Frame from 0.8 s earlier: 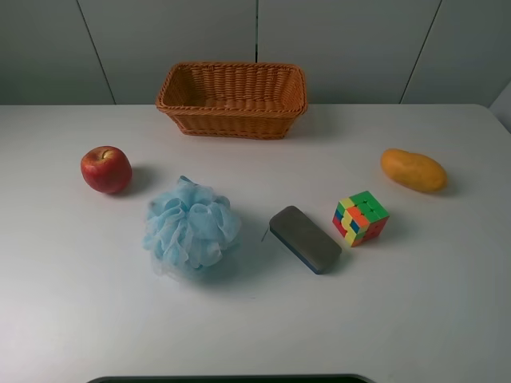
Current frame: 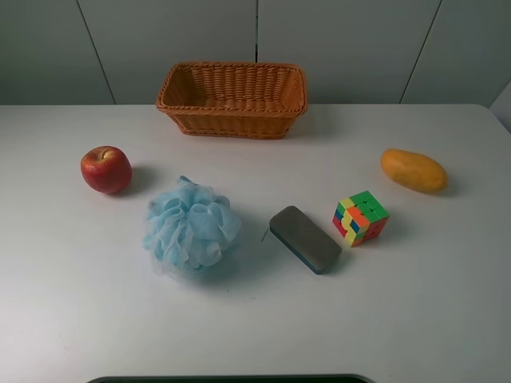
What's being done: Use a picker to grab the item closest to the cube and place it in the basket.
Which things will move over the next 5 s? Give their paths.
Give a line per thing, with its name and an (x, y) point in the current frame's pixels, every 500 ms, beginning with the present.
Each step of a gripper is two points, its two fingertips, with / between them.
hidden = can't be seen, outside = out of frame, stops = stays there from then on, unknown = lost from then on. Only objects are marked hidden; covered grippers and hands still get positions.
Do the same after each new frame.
gray and blue board eraser: (305, 239) (305, 239) (305, 239) (305, 239) (305, 239) (305, 239) (305, 239) (305, 239) (305, 239) (300, 211) (286, 132)
black robot gripper: outside outside outside outside outside (355, 96)/(413, 63) (278, 191)/(330, 157) (273, 233)/(320, 203) (274, 252)/(318, 221) (271, 222)/(313, 194) (260, 138)/(299, 115)

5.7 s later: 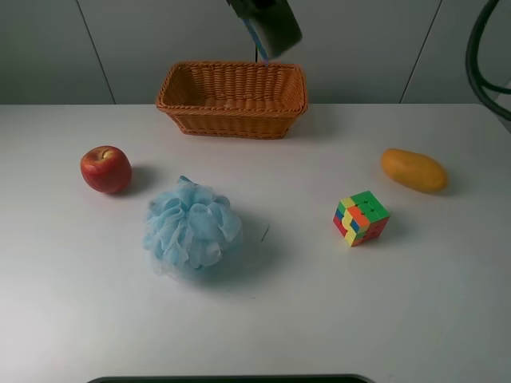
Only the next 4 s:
gray and blue board eraser: (267, 19) (212, 24) (211, 78) (212, 95) (212, 102) stops
black robot gripper: (244, 16)/(279, 2) (194, 19)/(221, 10) (197, 77)/(221, 68) (193, 79)/(226, 63) (201, 61)/(236, 40) outside outside outside outside

